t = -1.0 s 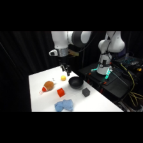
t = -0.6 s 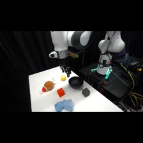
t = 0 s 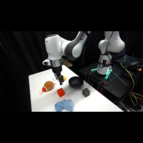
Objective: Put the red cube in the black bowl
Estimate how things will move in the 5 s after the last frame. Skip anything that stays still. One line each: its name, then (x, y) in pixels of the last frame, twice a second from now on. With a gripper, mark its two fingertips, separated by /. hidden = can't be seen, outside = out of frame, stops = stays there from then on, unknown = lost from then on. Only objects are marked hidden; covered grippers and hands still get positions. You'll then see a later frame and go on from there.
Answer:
red cube: (61, 93) (61, 93) (61, 93) (60, 92) (60, 92) (61, 92) (61, 92) (61, 91) (61, 84) (69, 79) (72, 81)
gripper: (57, 79)/(61, 84) (58, 85)/(61, 91) (60, 89)/(63, 95) (59, 88)/(62, 94) (59, 87)/(61, 93) (59, 87)/(62, 93) (60, 89)/(62, 95) (60, 90)/(62, 93) (60, 82)/(62, 86) (68, 78)/(70, 81) (75, 77)/(77, 79)

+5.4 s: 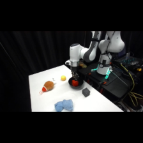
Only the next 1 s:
gripper: (73, 77)/(75, 81) (71, 76)/(74, 80) (70, 65)/(73, 69)

